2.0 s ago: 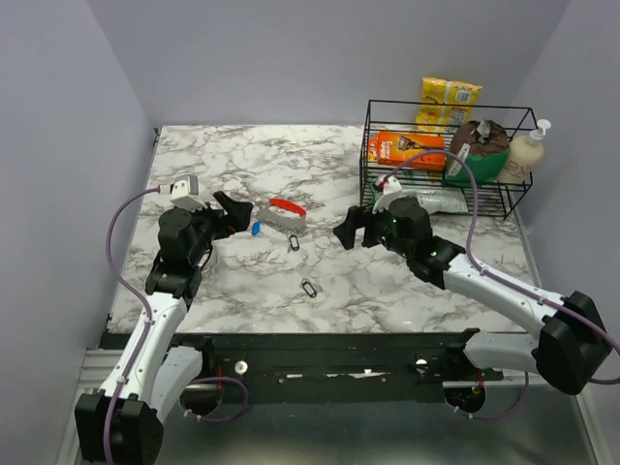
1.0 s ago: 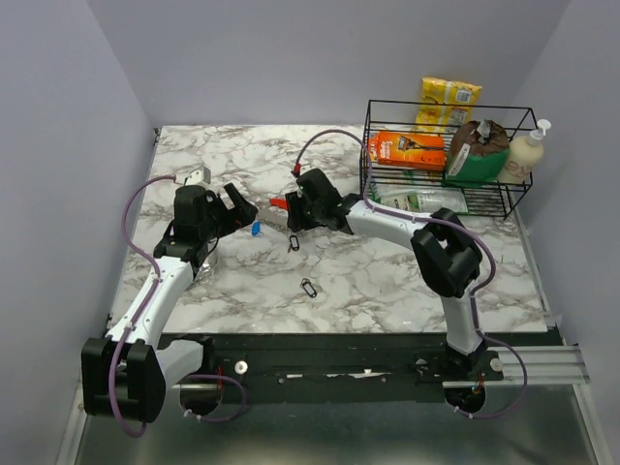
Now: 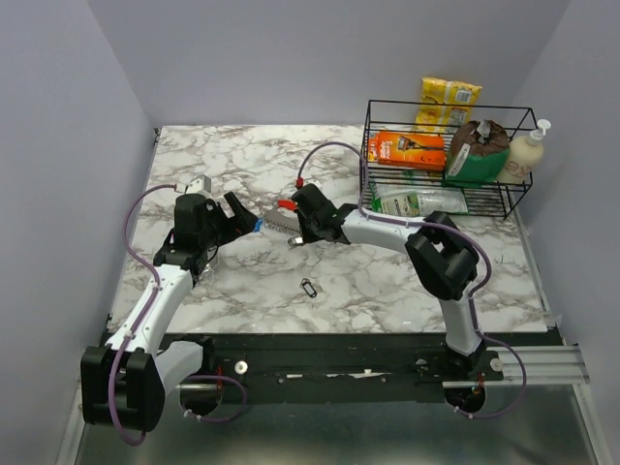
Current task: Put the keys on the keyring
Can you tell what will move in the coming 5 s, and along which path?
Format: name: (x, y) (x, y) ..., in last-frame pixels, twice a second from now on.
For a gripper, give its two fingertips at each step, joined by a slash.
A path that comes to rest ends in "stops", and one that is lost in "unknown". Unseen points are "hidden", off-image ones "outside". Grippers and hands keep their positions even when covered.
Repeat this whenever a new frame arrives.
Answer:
red-handled metal keyring with tagged keys: (285, 218) (297, 228) (310, 238) (314, 238) (314, 238) (314, 238) (314, 238) (314, 238) (314, 238) (312, 237) (306, 237)
robot's left gripper: (230, 227)/(255, 217) (232, 229)/(257, 219) (251, 231)/(278, 226) (273, 234)/(300, 232) (280, 229)/(306, 227) (270, 234)/(292, 234) (274, 237)/(288, 238) (287, 239)/(296, 241) (289, 245)/(289, 245) (290, 241)/(290, 241) (281, 234)/(281, 234)
robot's right gripper: (306, 235)/(306, 235) (327, 246)/(327, 246) (323, 233)/(350, 229) (339, 236)/(361, 235) (338, 240)/(351, 240) (337, 239)/(351, 239) (336, 239)/(349, 238) (336, 239)/(349, 239) (337, 239)/(350, 238) (337, 238)/(349, 237) (331, 246)/(331, 246)

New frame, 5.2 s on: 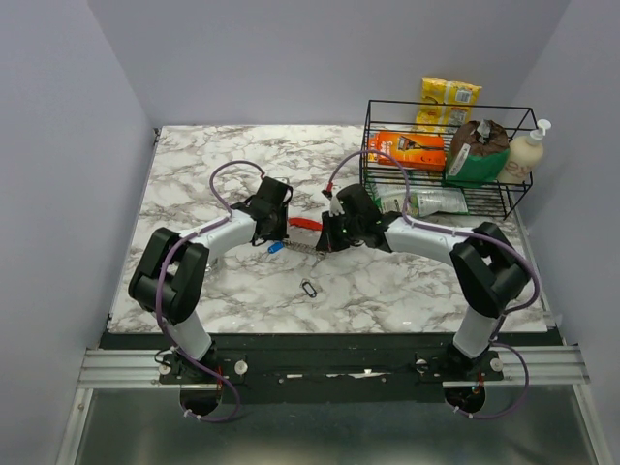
red-handled metal keyring with tagged keys: (303, 236) (302, 233) (297, 233) (293, 232) hidden (289, 234) (286, 234) stops
robot's left gripper: (281, 235)/(281, 235) (280, 236)/(280, 236) (281, 245)/(281, 245) (298, 254)/(298, 254) (286, 241)/(309, 242) (271, 231)/(297, 232) (251, 237)/(274, 233) (249, 232)/(271, 227) (248, 235)/(270, 230) stops
robot's right gripper: (318, 248)/(318, 248) (320, 250)/(320, 250) (314, 235)/(314, 235) (305, 228)/(305, 228) (316, 228)/(317, 228) (311, 248)/(327, 242) (290, 255)/(311, 242) (283, 253)/(295, 245) (286, 253)/(293, 249) (289, 256)/(293, 253) (292, 253)/(292, 253)

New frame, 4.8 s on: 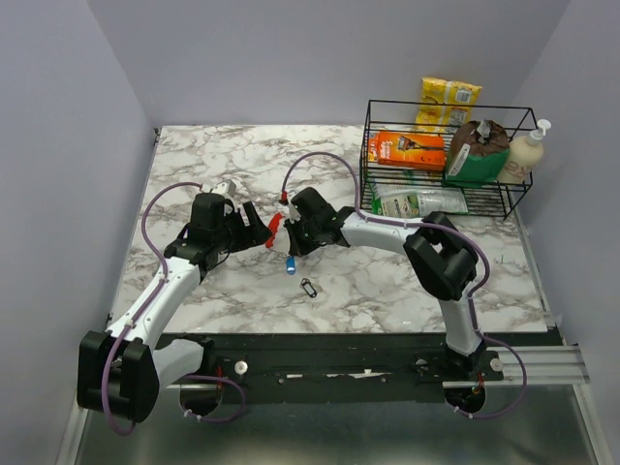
red-handled metal keyring with tagged keys: (283, 234) (284, 234) (288, 235) (303, 246) (312, 242) (316, 259) (325, 269) (334, 276) (334, 276) (327, 279) (326, 279)
robot's left gripper: (249, 237)/(270, 232) (248, 234)/(270, 229) (251, 226)/(272, 225) (258, 214)/(277, 219) (270, 210)/(283, 220) (295, 220)/(300, 231) (307, 224)/(309, 232) (309, 237)/(310, 245) (319, 250)/(319, 256) (324, 246)/(325, 255) (327, 247)/(327, 253)
robot's right gripper: (291, 254)/(291, 254) (293, 245)/(293, 245) (297, 233)/(297, 233) (301, 222)/(301, 222) (309, 217)/(309, 217) (316, 240)/(316, 240) (322, 250)/(322, 250) (331, 250)/(331, 250) stops

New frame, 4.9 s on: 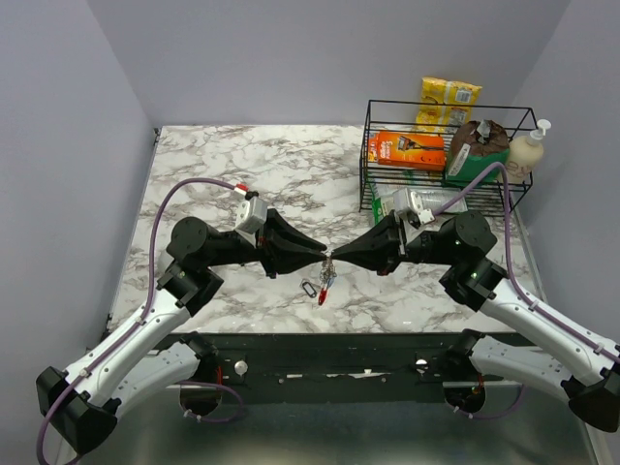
red-handled metal keyring with tagged keys: (325, 279) (331, 279) (332, 274) (327, 264) (321, 271) (323, 275) (322, 277) (328, 276) (324, 276) (325, 280) (336, 282)
robot's left gripper: (327, 247)/(327, 254) (330, 248)/(330, 251) (330, 247)/(330, 247) (327, 238)/(327, 238) (322, 244)/(322, 244) (325, 252)/(325, 252) (324, 253)/(324, 253) (324, 253)/(324, 253) (323, 246)/(325, 252) (316, 224)/(330, 252) (323, 240)/(328, 267)
robot's right gripper: (332, 252)/(332, 252) (332, 252)/(332, 252) (332, 249)/(332, 249) (334, 249)/(339, 225) (329, 243)/(332, 228) (326, 252)/(326, 248) (325, 250)/(325, 250) (326, 252)/(326, 252) (324, 250)/(324, 250) (331, 251)/(331, 251) (346, 254)/(346, 254)

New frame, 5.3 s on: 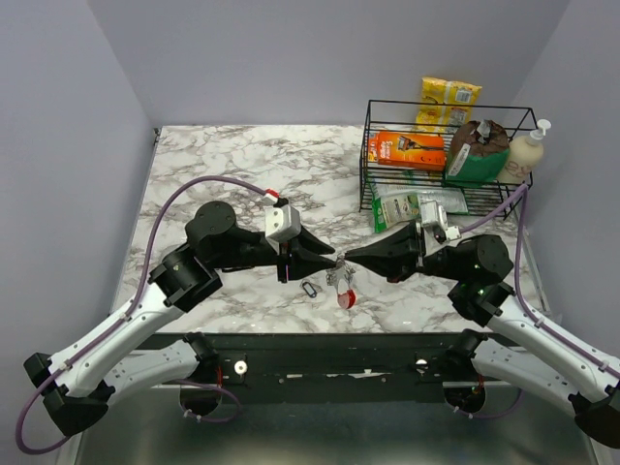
red-handled metal keyring with tagged keys: (342, 284) (340, 283) (338, 280) (335, 278) (333, 275) (332, 272) (329, 270) (324, 275) (315, 277) (306, 284) (301, 293)
robot's left gripper: (335, 252)/(337, 263) (336, 251)/(338, 262) (338, 256)/(338, 256) (337, 252)/(337, 252) (336, 248)/(337, 249) (336, 246)/(336, 246) (327, 247)/(327, 247) (315, 255)/(315, 255) (316, 257)/(316, 257) (308, 259)/(308, 259) (291, 273)/(291, 273)
robot's right gripper: (346, 253)/(346, 253) (344, 253)/(344, 253) (342, 252)/(342, 252) (340, 251)/(340, 251) (338, 250)/(338, 250) (337, 247)/(337, 247) (345, 252)/(355, 215) (340, 250)/(353, 214) (339, 250)/(352, 215) (334, 258)/(350, 232) (329, 273)/(347, 253)

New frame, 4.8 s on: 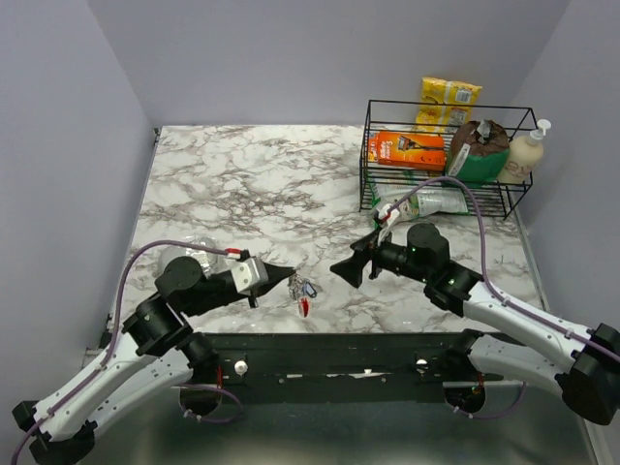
red-handled metal keyring with tagged keys: (300, 294) (301, 292) (302, 266) (278, 263) (245, 228) (262, 229) (261, 224) (261, 221) (261, 220) (262, 225) (278, 251)
key with black tag: (309, 288) (309, 288) (309, 288) (309, 288) hidden hidden hidden hidden (310, 282) (311, 270) (323, 264)
robot's left gripper: (296, 270)/(296, 270) (292, 274)/(292, 274) (291, 250)/(291, 250) (273, 234)/(273, 234) (247, 207)/(247, 207) (244, 206)/(244, 206) (243, 205)/(243, 205) (243, 205)/(243, 205) (243, 205)/(243, 205) (247, 210)/(247, 210) (268, 230)/(268, 230)
robot's right gripper: (331, 267)/(349, 247) (325, 277)/(339, 257) (323, 287)/(337, 265) (312, 301)/(326, 277) (304, 296)/(315, 278) (296, 290)/(304, 276) (300, 287)/(306, 277) (305, 280)/(306, 279) (309, 277)/(309, 277) (307, 266)/(307, 266) (322, 256)/(322, 256)

